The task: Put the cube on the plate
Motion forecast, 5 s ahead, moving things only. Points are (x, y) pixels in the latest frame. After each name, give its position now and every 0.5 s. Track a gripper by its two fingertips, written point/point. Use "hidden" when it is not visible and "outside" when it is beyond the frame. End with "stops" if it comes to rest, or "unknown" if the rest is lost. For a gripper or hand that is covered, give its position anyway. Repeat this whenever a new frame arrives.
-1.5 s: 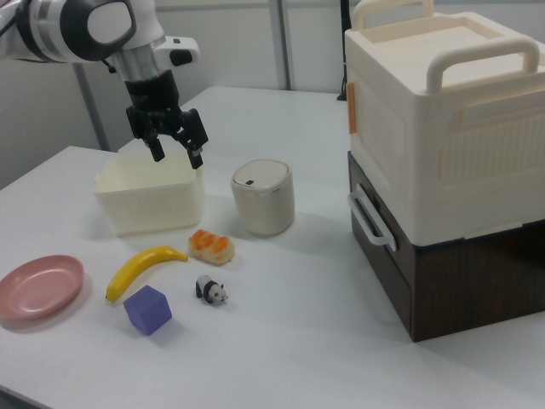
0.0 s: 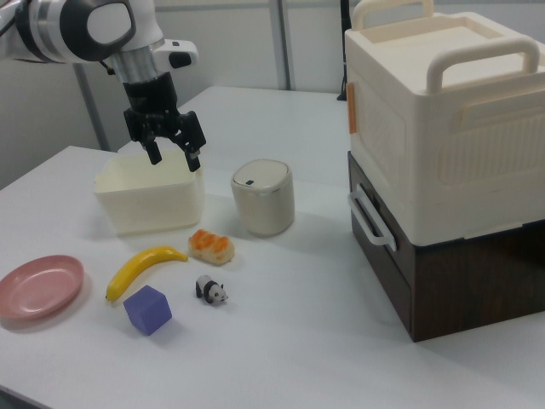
purple cube: (147, 310) (147, 310) (147, 310) (147, 310) (147, 310) (147, 310) (147, 310) (147, 310) (128, 293) (105, 272) (74, 268)
gripper: (195, 169)/(159, 163) (195, 168)/(159, 163) (192, 169)/(155, 165) (187, 177)/(150, 174) (189, 187)/(151, 185) (198, 208)/(160, 207) (193, 249)/(157, 244) (158, 306)/(126, 297) (148, 318)/(128, 313) (117, 282)/(98, 280) (40, 268)/(18, 272)

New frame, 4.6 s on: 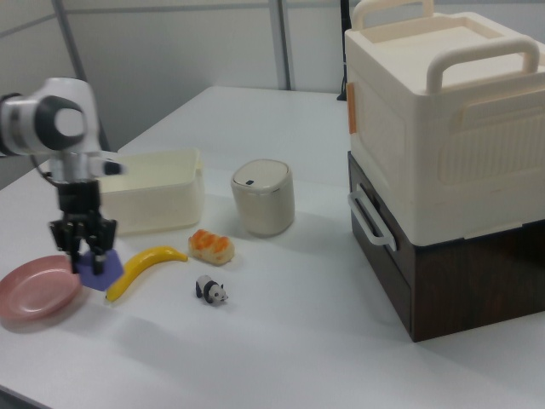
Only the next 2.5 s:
purple cube: (100, 268) (67, 268) (34, 268) (34, 278) (38, 285) (38, 285)
gripper: (101, 275)/(82, 274) (29, 269)/(7, 273) (28, 273)/(6, 278) (48, 250)/(9, 259) (108, 188)/(73, 191) (175, 156)/(143, 151)

